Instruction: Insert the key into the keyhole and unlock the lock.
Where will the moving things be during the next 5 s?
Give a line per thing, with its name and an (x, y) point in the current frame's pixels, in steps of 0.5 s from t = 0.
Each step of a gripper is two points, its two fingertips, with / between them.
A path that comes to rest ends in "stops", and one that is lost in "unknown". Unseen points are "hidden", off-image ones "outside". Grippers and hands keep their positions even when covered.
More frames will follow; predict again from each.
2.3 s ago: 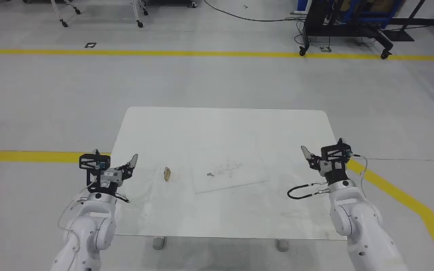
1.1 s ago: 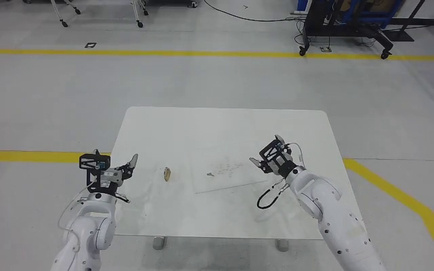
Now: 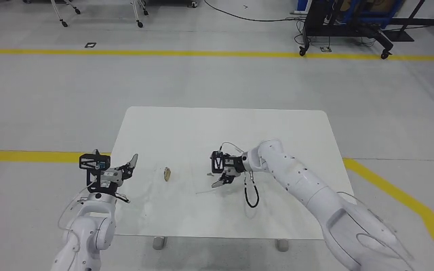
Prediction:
small silver key: (210, 174) hidden hidden (204, 167) (208, 168) (213, 167) (216, 164) (218, 160) (218, 151) (222, 145) (214, 142)
robot's left gripper: (96, 151)/(140, 156) (96, 151)/(140, 156) (96, 151)/(140, 156) (96, 151)/(140, 156) (133, 144)/(171, 162) (168, 143)/(195, 168) (175, 145)/(200, 171) (145, 130)/(180, 149) (146, 130)/(181, 150) (167, 137)/(194, 155) (197, 144)/(192, 149)
robot's right gripper: (214, 189)/(213, 157) (206, 174)/(206, 173) (204, 169)/(204, 169) (205, 167)/(205, 166) (207, 168)/(207, 168) (211, 166)/(211, 165) (215, 161)/(215, 161) (217, 159)/(217, 159) (224, 142)/(224, 142) (228, 138)/(228, 138) (219, 136)/(219, 136)

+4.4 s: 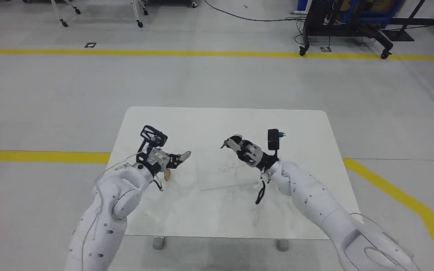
small silver key: (223, 145) (216, 143) (211, 142) (210, 143) (210, 143) (209, 150) (207, 166) (211, 175) (211, 176) (217, 164) (226, 148)
robot's left gripper: (160, 135)/(192, 155) (192, 144)/(185, 147) (208, 146)/(208, 149) (209, 148)/(209, 148) (208, 147)/(208, 147) (208, 149)/(208, 149) (206, 172)/(206, 172) (208, 178)/(208, 178) (208, 179)/(208, 179) (199, 162)/(200, 165) (182, 156)/(187, 162)
robot's right gripper: (227, 139)/(227, 139) (220, 137)/(220, 137) (216, 136)/(216, 136) (213, 139)/(213, 139) (221, 141)/(218, 136) (226, 145)/(221, 137) (219, 174)/(220, 158) (214, 175)/(213, 170) (212, 175)/(212, 174) (217, 163)/(217, 163) (228, 147)/(228, 147)

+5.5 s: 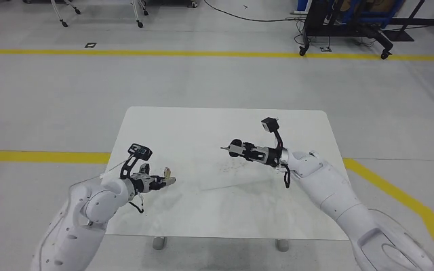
small silver key: (226, 148) (226, 148) (226, 148) (226, 148) (225, 147) (223, 141) (221, 136) (221, 138) (219, 139) (216, 138) (209, 137)
brass padlock: (167, 174) (167, 174) (170, 173) (174, 165) (186, 156) (197, 152) (202, 143) (202, 137) (201, 131) (199, 127) (199, 127)
robot's left gripper: (148, 169)/(177, 180) (155, 167)/(177, 175) (166, 170)/(167, 171) (174, 161)/(174, 161) (181, 149)/(181, 149) (202, 146)/(202, 145) (206, 135)/(206, 135) (207, 131)/(207, 131) (200, 124)/(200, 124) stops
robot's right gripper: (228, 147)/(228, 147) (228, 147)/(228, 147) (228, 147)/(228, 147) (228, 147)/(228, 147) (228, 147)/(228, 147) (225, 138)/(225, 138) (224, 134)/(224, 134) (223, 138)/(223, 138) (222, 139)/(222, 139) (217, 136)/(217, 136) (211, 136)/(211, 136)

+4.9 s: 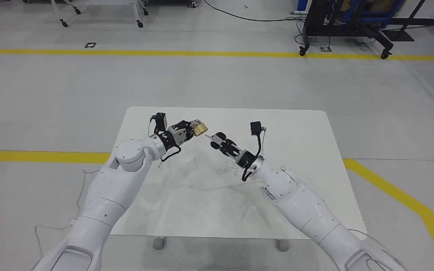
small silver key: (210, 138) (207, 136) (205, 135) stops
brass padlock: (199, 128) (196, 124) (193, 121) (192, 119) (193, 120) (195, 121) (197, 123) (200, 125) (199, 123) (200, 123) (202, 125)
robot's left gripper: (200, 122)/(200, 122) (202, 123)/(202, 122) (193, 114)/(193, 114) (194, 113)/(194, 112) (196, 114)/(196, 114) (196, 114)/(196, 114) (198, 116)/(198, 116) (202, 120)/(203, 120) (199, 117)/(199, 117) (202, 117)/(202, 116) (204, 118)/(204, 117)
robot's right gripper: (212, 136)/(212, 136) (211, 132)/(211, 132) (205, 135)/(205, 135) (207, 130)/(207, 130) (207, 127)/(207, 127) (203, 130)/(203, 130) (205, 129)/(205, 129) (207, 128)/(209, 129) (205, 131)/(213, 137) (209, 135)/(201, 148) (207, 130)/(203, 136)

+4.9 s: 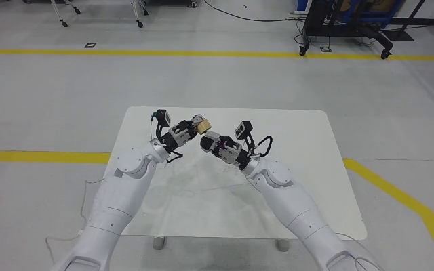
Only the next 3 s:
small silver key: (205, 131) (207, 132) (210, 135) (211, 147) (222, 168) stops
brass padlock: (202, 125) (203, 125) (205, 127) (209, 139) (216, 162) (214, 168) (212, 169)
robot's left gripper: (204, 118)/(204, 117) (205, 118)/(205, 118) (204, 117)/(204, 116) (208, 123)/(208, 123) (216, 154)/(216, 154) (204, 159)/(226, 149) (169, 109)/(191, 107)
robot's right gripper: (206, 130)/(201, 139) (206, 132)/(205, 133) (210, 134)/(210, 134) (258, 120)/(232, 136) (293, 129)/(261, 137) (293, 129)/(261, 137) (369, 133)/(316, 119)

